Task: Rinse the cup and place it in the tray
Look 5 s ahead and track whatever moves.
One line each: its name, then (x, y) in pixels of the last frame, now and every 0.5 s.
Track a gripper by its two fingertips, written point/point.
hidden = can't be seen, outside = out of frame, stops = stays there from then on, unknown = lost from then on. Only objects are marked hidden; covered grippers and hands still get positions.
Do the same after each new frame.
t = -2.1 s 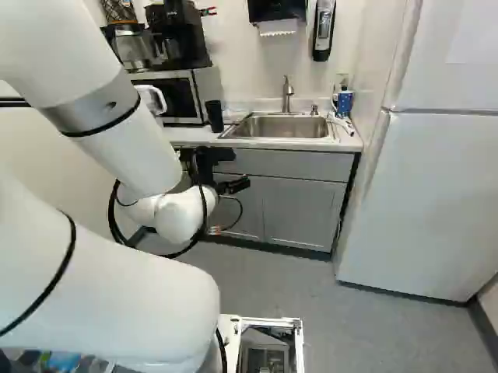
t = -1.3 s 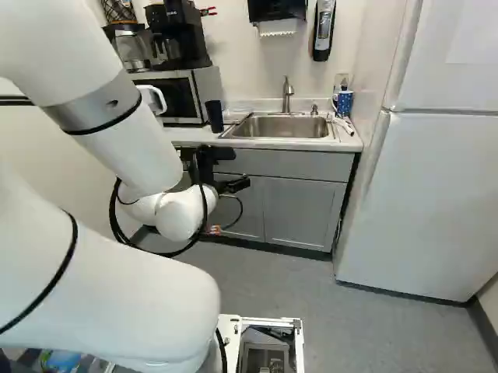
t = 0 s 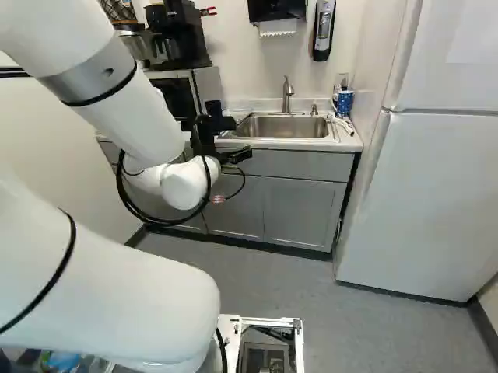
black robot gripper: (196, 151)/(250, 151) (196, 142)/(250, 142) (197, 134)/(250, 134) (197, 125)/(251, 125) (197, 116)/(251, 116) (197, 107)/(251, 108) (197, 99)/(251, 100) (197, 93)/(251, 94) (197, 87)/(251, 88) (197, 83)/(251, 83) (197, 80)/(251, 81)

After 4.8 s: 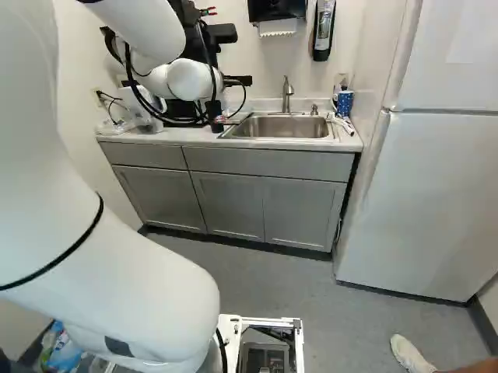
dark blue cup: (215, 117) (215, 117) (211, 118) (197, 121) (173, 126) (161, 131) (153, 135) (146, 139) (142, 144) stops
metal faucet handle: (286, 81) (286, 81) (285, 81) (274, 81) (255, 83) (249, 84) (248, 86) (247, 88) (251, 89) stops
black robot gripper: (197, 80)/(251, 81) (197, 80)/(251, 81) (197, 80)/(251, 81) (197, 80)/(251, 81) (197, 80)/(251, 81) (197, 80)/(251, 81) (197, 80)/(251, 81) (197, 80)/(251, 81) (197, 80)/(251, 81) (198, 80)/(251, 81) (207, 81)/(254, 82)

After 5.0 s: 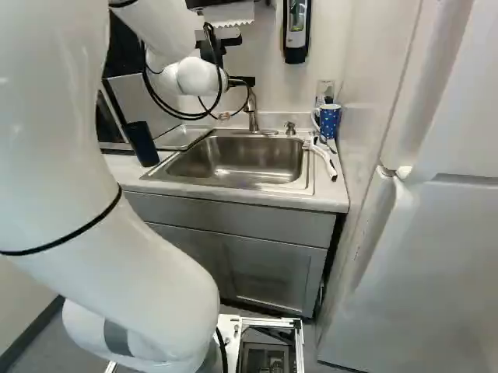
black robot gripper: (207, 81)/(254, 82) (212, 84)/(254, 85) (216, 86)/(253, 88) (217, 85)/(252, 87) (217, 83)/(252, 83) (213, 83)/(251, 84) (210, 84)/(253, 85) (212, 93)/(256, 95) (214, 105)/(259, 106) (217, 117)/(262, 118) (214, 137)/(260, 138)

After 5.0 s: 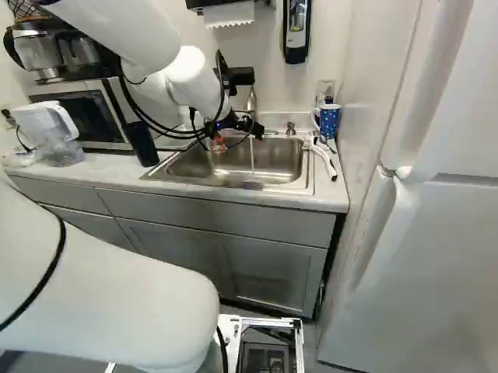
black robot gripper: (214, 137)/(260, 138) (208, 141)/(255, 143) (199, 144)/(245, 145) (186, 145)/(231, 144) (173, 146)/(218, 144) (161, 147)/(206, 144) (149, 149)/(192, 144) (136, 152)/(180, 143) (123, 152)/(167, 143) (120, 151)/(165, 141) (118, 152)/(162, 141)

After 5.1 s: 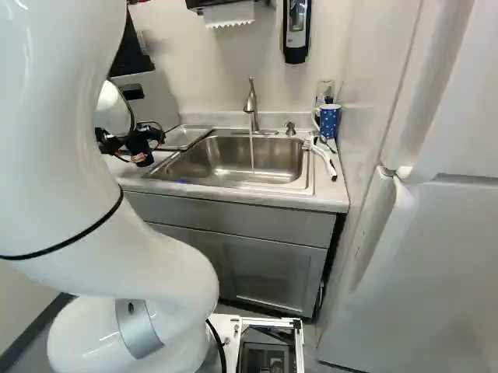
dark blue cup: (138, 145) (138, 145) (138, 145) (138, 145) (138, 145) (138, 145) (138, 145) (138, 143) (149, 136) (163, 127) (177, 124)
black robot gripper: (117, 152)/(162, 141) (118, 151)/(162, 140) (120, 147)/(165, 139) (121, 145)/(165, 138) (121, 144)/(163, 138) (123, 146)/(164, 140) (128, 147)/(156, 142) (128, 145)/(156, 141) (138, 136)/(165, 132) (151, 127)/(178, 124) (165, 123)/(192, 121)

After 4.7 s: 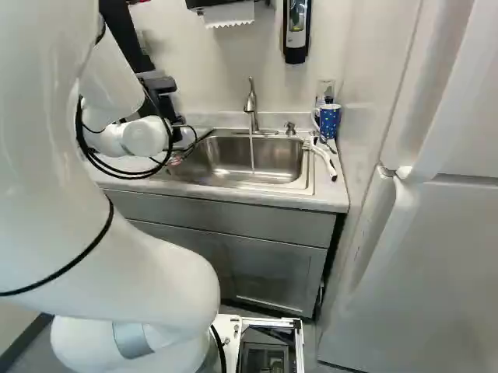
dark blue cup: (168, 124) (182, 124) (197, 124) (211, 126) (224, 131) (234, 137) (244, 142) (252, 146) stops
black robot gripper: (156, 123)/(184, 120) (170, 123)/(198, 121) (184, 123)/(212, 122) (198, 126)/(225, 125) (211, 131)/(238, 130) (221, 136)/(248, 136) (231, 142)/(258, 143) (239, 147)/(266, 148) stops

